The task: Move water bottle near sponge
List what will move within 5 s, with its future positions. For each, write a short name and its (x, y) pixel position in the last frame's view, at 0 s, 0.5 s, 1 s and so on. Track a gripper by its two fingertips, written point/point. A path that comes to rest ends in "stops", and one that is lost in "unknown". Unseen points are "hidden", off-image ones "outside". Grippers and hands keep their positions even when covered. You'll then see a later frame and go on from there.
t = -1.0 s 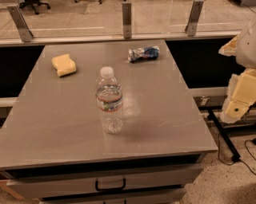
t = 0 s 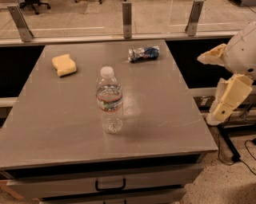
clear plastic water bottle: (110, 101) (110, 101) (110, 101) (110, 101) (110, 101) (110, 101) (110, 101) (108, 98) (102, 91) (104, 64) (106, 37)
robot gripper with yellow fingers: (198, 59)/(210, 122) (176, 68)/(188, 131) (164, 68)/(174, 133) (155, 66)/(162, 131) (141, 67)/(140, 128) (129, 69)/(124, 127) (120, 73)/(112, 127) (104, 78)/(96, 118) (95, 79)/(88, 104) (95, 55)/(90, 74) (95, 31)/(92, 43)

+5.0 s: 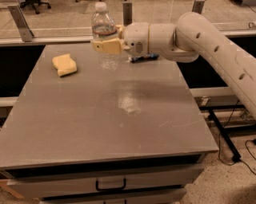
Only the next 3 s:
clear plastic water bottle: (106, 37) (93, 35) (86, 38) (82, 41) (80, 45) (80, 49) (80, 53)
robot gripper with yellow fingers: (95, 31)/(92, 43) (83, 28)/(80, 40) (77, 31)/(74, 41) (73, 35)/(70, 44) (72, 36)/(67, 50) (74, 36)/(66, 58) (76, 37)/(64, 67)

